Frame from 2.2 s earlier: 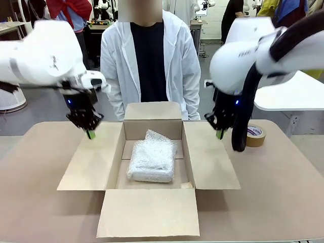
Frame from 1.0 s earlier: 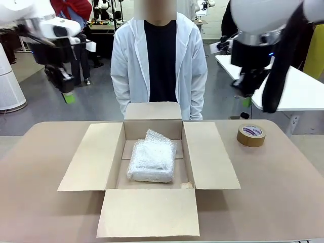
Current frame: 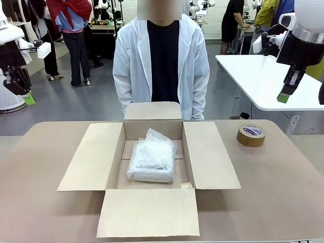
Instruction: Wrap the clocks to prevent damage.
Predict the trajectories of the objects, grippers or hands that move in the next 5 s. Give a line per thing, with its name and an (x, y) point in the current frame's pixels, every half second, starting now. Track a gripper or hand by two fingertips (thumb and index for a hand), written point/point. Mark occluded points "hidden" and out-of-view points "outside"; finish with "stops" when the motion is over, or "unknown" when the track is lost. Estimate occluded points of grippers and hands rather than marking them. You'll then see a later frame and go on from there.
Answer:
hand on the left: outside outside outside outside outside outside (133, 118)/(131, 124) (118, 142)/(121, 156) (103, 166)/(111, 188) (116, 162)/(116, 183) (136, 150)/(125, 169)
hand on the right: outside outside outside (178, 104)/(179, 111) (171, 104)/(171, 110) (163, 123)/(171, 126) (162, 124)/(171, 127) (162, 124)/(171, 128) (162, 124)/(171, 128) (168, 119)/(173, 123) (175, 112)/(176, 116)
robot's left gripper: (32, 104)/(32, 104) (35, 105)/(35, 105) (26, 100)/(27, 100) (24, 122)/(24, 122) (30, 121)/(30, 121) stops
robot's right gripper: (281, 101)/(281, 101) (278, 105)/(278, 105) (299, 106)/(299, 106) (292, 109)/(292, 109) (289, 117)/(289, 117) stops

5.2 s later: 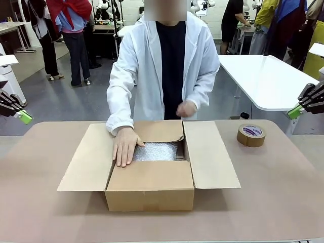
cardboard box: (150, 165) (150, 165) (150, 165) (151, 165) (151, 165) (151, 165) (151, 165) (151, 164) (150, 162) (146, 161) (140, 161)
robot's right gripper: (289, 117)/(289, 117) (289, 117)/(289, 117) (288, 117)/(288, 117) (261, 140)/(261, 140) (247, 154)/(247, 154) (248, 153)/(248, 153) (235, 152)/(235, 152) (224, 152)/(224, 153) (214, 144)/(214, 144) (207, 131)/(207, 131) (196, 141)/(196, 142)

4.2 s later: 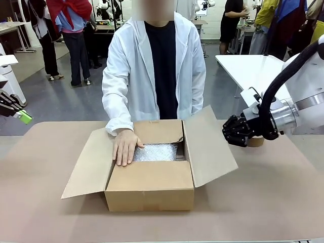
cardboard box: (150, 161) (144, 161) (138, 161) (135, 163) (133, 166) stops
hand on the left: (144, 147)/(129, 163) (144, 148)/(129, 163) (144, 148)/(129, 163) (144, 148)/(129, 163) (145, 148)/(130, 164) (145, 148)/(131, 164) (141, 96)/(136, 105) outside outside outside outside
robot's left gripper: (30, 122)/(30, 122) (30, 122)/(30, 122) (30, 122)/(30, 122) (30, 122)/(30, 122) (30, 122)/(30, 122) (30, 122)/(30, 122) (30, 122)/(30, 122) (30, 122)/(30, 122) (30, 122)/(30, 122) (35, 128)/(35, 128) (56, 151)/(56, 150)
robot's right gripper: (211, 139)/(211, 139) (203, 133)/(203, 134) (190, 141)/(190, 141) (182, 142)/(182, 142) (176, 146)/(176, 146) stops

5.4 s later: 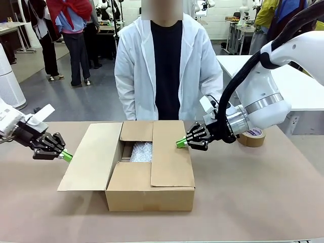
cardboard box: (132, 165) (132, 165) (131, 164) (133, 161) (143, 160) (149, 162) (150, 164) stops
brown tape roll: (251, 135) (251, 135) (227, 120) (189, 102) (180, 96) (174, 96) (167, 97) (159, 96) (153, 99) (151, 114) (150, 119)
hand on the left: outside outside outside outside outside outside outside outside (151, 97)/(151, 102) (146, 134)/(145, 141) (146, 166)/(144, 174)
hand on the right: outside outside (209, 98)/(213, 106) (187, 90)/(193, 100) (179, 83)/(176, 90) (174, 82)/(168, 89) (166, 82)/(164, 89) (158, 81)/(161, 90) (152, 83)/(159, 93) (148, 98)/(157, 107) (147, 104)/(156, 111)
robot's left gripper: (70, 160)/(71, 160) (76, 165)/(76, 165) (78, 152)/(78, 152) (87, 145)/(87, 145) (104, 139)/(104, 139) (122, 147)/(122, 147) (130, 151)/(130, 151) (127, 149)/(127, 149) stops

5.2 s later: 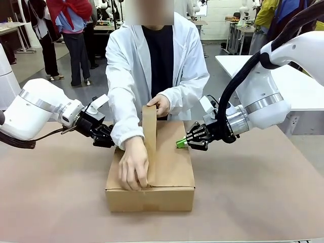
brown tape roll: (150, 120) (150, 122) (150, 123) (150, 122) (150, 115) (149, 108) (150, 112) (151, 119) (152, 120) (153, 120) (187, 122)
hand on the left: (147, 178)/(144, 186) (149, 189)/(147, 198) (151, 187)/(149, 197) (171, 180)/(156, 198) (171, 178)/(156, 198) (171, 176)/(157, 197) (171, 176)/(157, 196) (171, 175)/(157, 195) (166, 142)/(160, 158) (157, 119)/(158, 131) (158, 123)/(156, 131)
hand on the right: (147, 105)/(156, 111) (148, 107)/(157, 114) (148, 107)/(157, 114) (148, 105)/(156, 113) (148, 100)/(156, 106) (147, 94)/(155, 100) (148, 100)/(155, 105) (149, 109)/(156, 113) (150, 110)/(157, 115) (151, 111)/(158, 116) outside

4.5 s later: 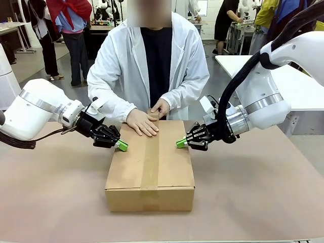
brown tape roll: (153, 120) (187, 122) (221, 123) (244, 126) (249, 131) stops
hand on the left: (157, 119)/(158, 131) (158, 123)/(156, 131) (158, 126)/(155, 132) (157, 121)/(153, 126) (154, 105)/(152, 112) outside outside outside (137, 108)/(135, 112) (131, 110)/(126, 120) (125, 118)/(117, 134)
hand on the right: (151, 111)/(158, 116) outside outside outside outside outside outside outside (179, 105)/(179, 110) (181, 110)/(184, 120) (180, 118)/(188, 136)
robot's left gripper: (128, 149)/(128, 149) (128, 149)/(128, 149) (128, 149)/(128, 149) (128, 149)/(128, 149) (128, 149)/(128, 149) (128, 149)/(128, 149) (122, 137)/(122, 137) (91, 98)/(91, 98) (81, 87)/(81, 87) (83, 89)/(83, 89) (83, 89)/(83, 89)
robot's right gripper: (176, 146)/(176, 146) (176, 146)/(176, 146) (176, 146)/(176, 146) (176, 146)/(176, 146) (176, 146)/(176, 146) (176, 146)/(176, 146) (181, 135)/(181, 135) (202, 98)/(202, 98) (207, 90)/(208, 90) stops

